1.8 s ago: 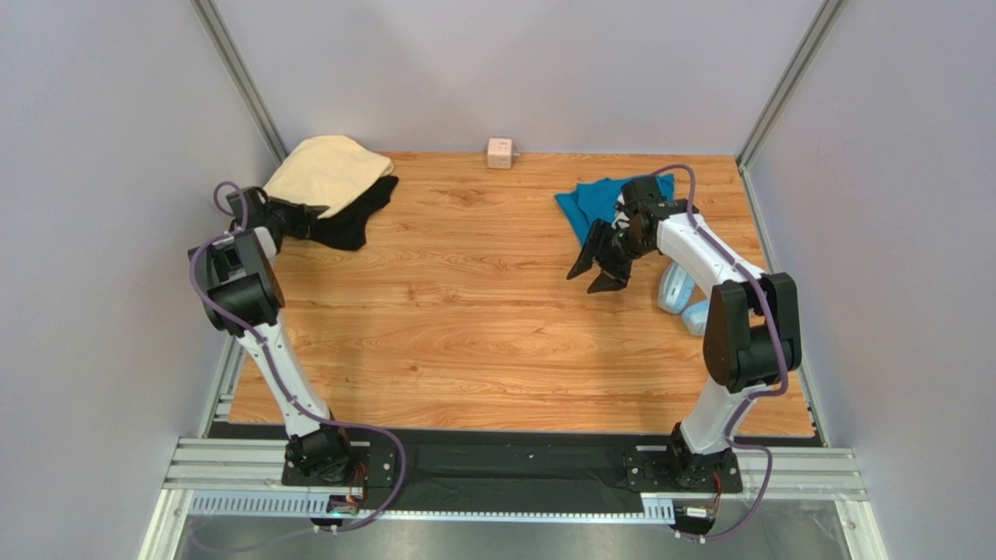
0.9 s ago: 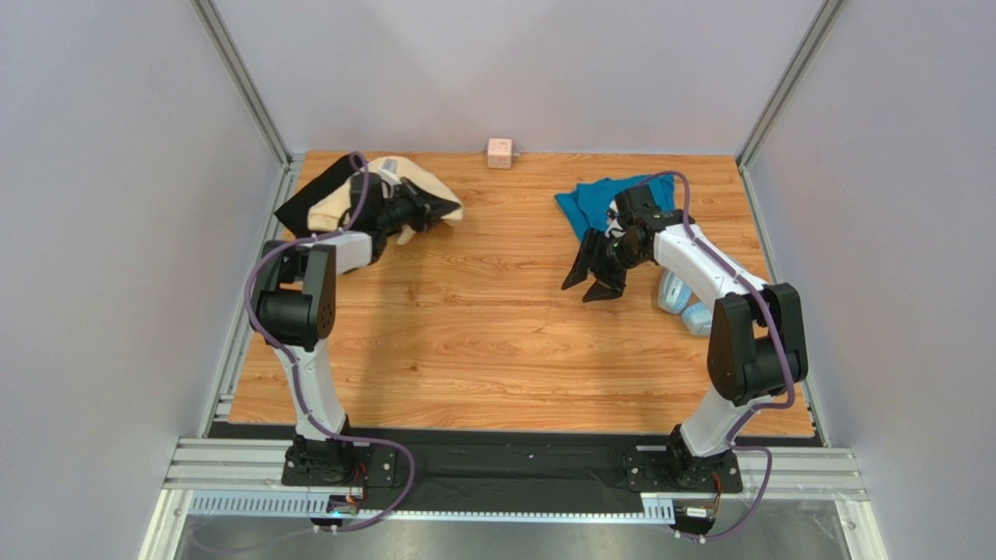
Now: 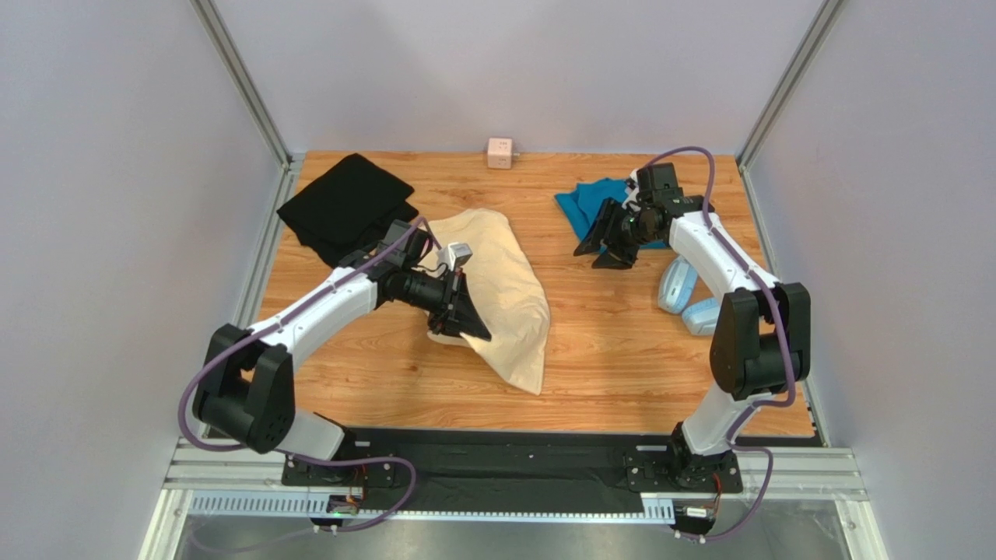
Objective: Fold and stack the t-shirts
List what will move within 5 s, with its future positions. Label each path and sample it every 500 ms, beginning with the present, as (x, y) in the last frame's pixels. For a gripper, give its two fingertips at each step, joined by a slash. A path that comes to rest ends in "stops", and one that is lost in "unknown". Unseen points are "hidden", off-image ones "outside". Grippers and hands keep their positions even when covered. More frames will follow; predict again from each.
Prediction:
cream t-shirt: (490, 296) (492, 311) (489, 319) (487, 335) (487, 338) (484, 342) (536, 297) (520, 265) (504, 319) (501, 338) (501, 339)
robot's left gripper: (490, 339)/(490, 339) (478, 353)/(489, 346) (463, 315)/(476, 309) (448, 315)/(462, 310) (441, 327)/(455, 322) (428, 342)/(443, 337) (424, 318)/(438, 312) (413, 308)/(427, 303) (365, 324)/(380, 316) (379, 325)/(393, 317) (401, 306)/(414, 298)
robot's right gripper: (576, 254)/(592, 264) (562, 246)/(583, 259) (537, 255)/(561, 267) (521, 248)/(545, 259) (494, 247)/(517, 257) (498, 265)/(498, 265) (570, 182)/(570, 182) (461, 199)/(461, 199) (455, 343)/(462, 342) (465, 288)/(484, 289) (506, 316)/(527, 316)

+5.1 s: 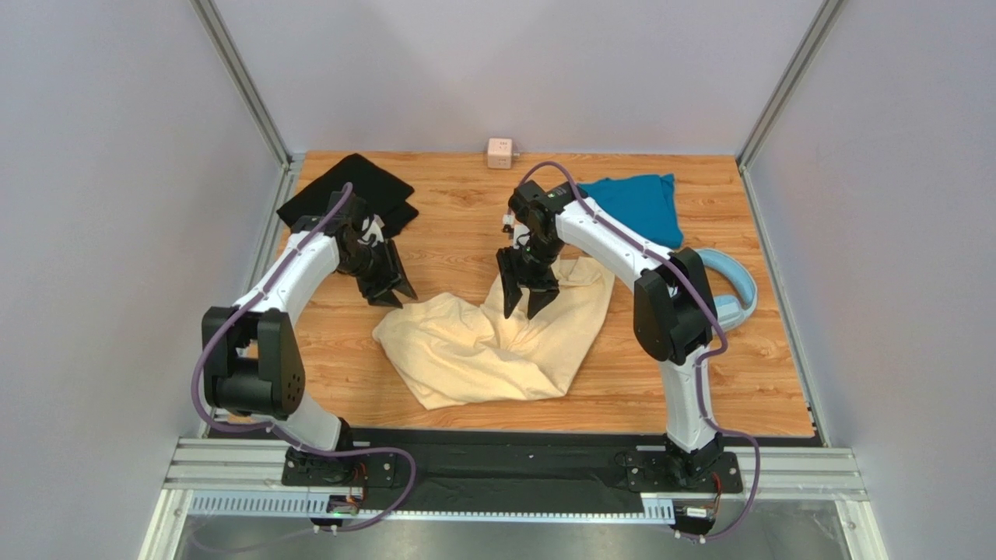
cream t-shirt: (501, 339) (501, 339) (503, 340) (507, 342) (504, 342) (504, 342) (504, 342) (504, 341) (491, 258) (495, 306) (499, 343)
robot's left gripper: (402, 304)/(416, 297) (411, 299)/(424, 292) (418, 317)/(430, 311) (436, 332)/(436, 332) (433, 290)/(433, 290) (430, 300)/(434, 299) (425, 324)/(429, 322) (418, 324)/(422, 323) (411, 315)/(415, 313) (405, 332)/(408, 330) (413, 334)/(417, 333)
robot's right gripper: (508, 317)/(528, 317) (510, 319)/(531, 319) (516, 318)/(537, 319) (520, 327)/(537, 327) (522, 334)/(540, 335) (500, 324)/(524, 328) (480, 334)/(503, 336) (481, 329)/(481, 329) (448, 219)/(448, 219) (495, 375)/(495, 375) (538, 432)/(547, 430)

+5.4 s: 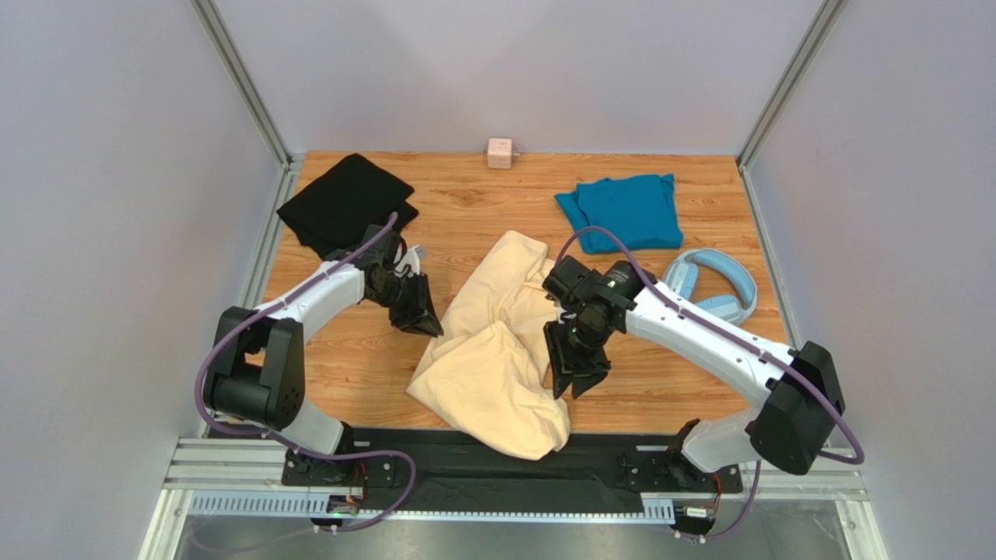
cream t-shirt: (500, 348) (500, 348) (500, 348) (501, 350) (502, 349) (495, 350) (466, 341) (461, 334) stops
robot's left gripper: (438, 333)/(442, 332) (447, 350)/(453, 349) (453, 358)/(459, 356) (465, 367)/(465, 367) (441, 362)/(441, 362) (419, 395)/(419, 395) (420, 423)/(420, 423) stops
robot's right gripper: (556, 398)/(571, 396) (539, 378)/(561, 377) (535, 371)/(556, 371) (537, 363)/(559, 363) (532, 326)/(550, 327) (523, 309)/(540, 311) (468, 270)/(483, 277) (488, 253)/(509, 261) (456, 337)/(479, 338) (444, 313)/(467, 312) (438, 318)/(455, 319)

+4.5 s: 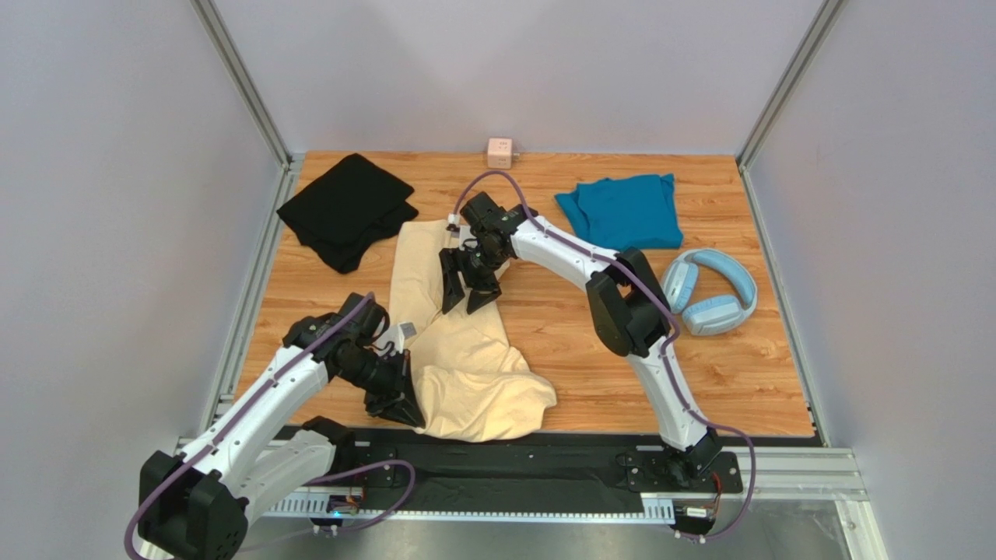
cream t-shirt: (461, 334) (458, 336) (459, 342) (477, 349) (491, 337) (499, 327) (515, 330) (524, 333) (527, 335) (523, 337) (518, 339)
robot's left gripper: (424, 424)/(424, 424) (424, 424)/(424, 424) (423, 425)/(423, 425) (425, 423)/(425, 423) (427, 417)/(427, 417) (413, 403)/(413, 403) (400, 403)/(400, 403) (391, 376)/(408, 373) (466, 319)/(478, 317) (518, 273)/(518, 273) (495, 314)/(495, 314)
robot's right gripper: (445, 313)/(467, 312) (438, 318)/(456, 319) (451, 329)/(452, 329) (478, 302)/(478, 302) (520, 283)/(521, 283) (541, 277)/(541, 277) (590, 270)/(590, 270) (615, 296)/(615, 296) (609, 326)/(609, 326) (572, 341)/(572, 341) (563, 327)/(563, 327)

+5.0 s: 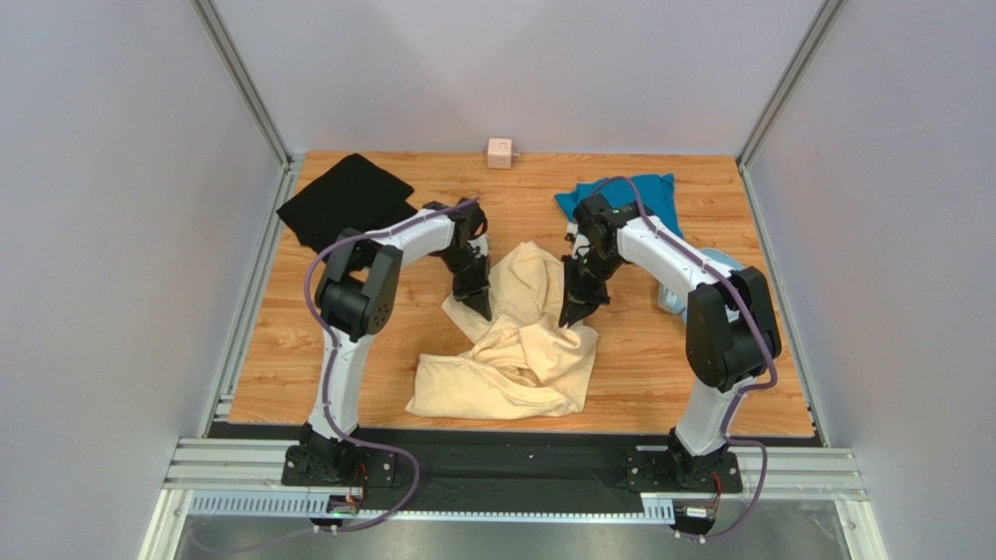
cream t-shirt: (518, 339) (486, 354) (484, 355) (481, 355) (481, 356) (481, 356) (481, 356) (481, 356) (484, 355) (484, 352) (476, 352)
robot's left gripper: (490, 318)/(490, 318) (417, 358)/(417, 358) (407, 364)/(407, 364) (453, 287)/(465, 284) (483, 246)/(494, 243) (475, 270)/(486, 267) (471, 281)/(480, 278) (470, 284)/(470, 284) (436, 269)/(436, 269) (408, 261)/(408, 261) (382, 252)/(382, 252)
robot's right gripper: (563, 326)/(563, 326) (558, 315)/(558, 315) (552, 301)/(552, 301) (539, 316)/(539, 316) (536, 335)/(536, 335) (535, 335)/(535, 335) (536, 334)/(536, 334) (540, 336)/(540, 336) (555, 328)/(555, 328) (560, 294)/(560, 294) (534, 230)/(537, 231)

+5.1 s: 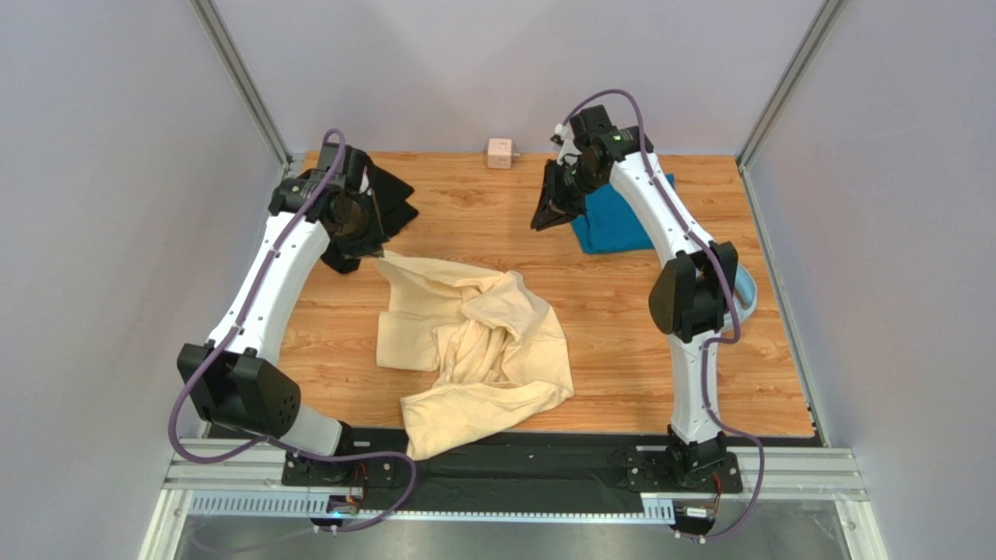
cream t-shirt: (475, 352) (475, 354) (475, 355) (475, 355) (475, 355) (475, 354) (488, 336) (513, 299) (510, 283) (484, 276) (484, 275)
robot's left gripper: (381, 253)/(381, 253) (382, 260)/(382, 260) (389, 272)/(389, 272) (391, 277)/(391, 277) (391, 278)/(391, 278) (392, 282)/(392, 282) (390, 271)/(390, 271) (359, 236)/(359, 236) (310, 227)/(310, 227) (270, 187)/(270, 187) (243, 182)/(243, 182)
robot's right gripper: (533, 227)/(536, 228) (516, 276)/(531, 278) (484, 301)/(506, 295) (477, 314)/(499, 305) (477, 323)/(498, 312) (495, 303)/(495, 303) (547, 271)/(547, 271) (598, 209)/(598, 209) (640, 188)/(640, 188) (660, 157)/(660, 157) (678, 144)/(678, 144)

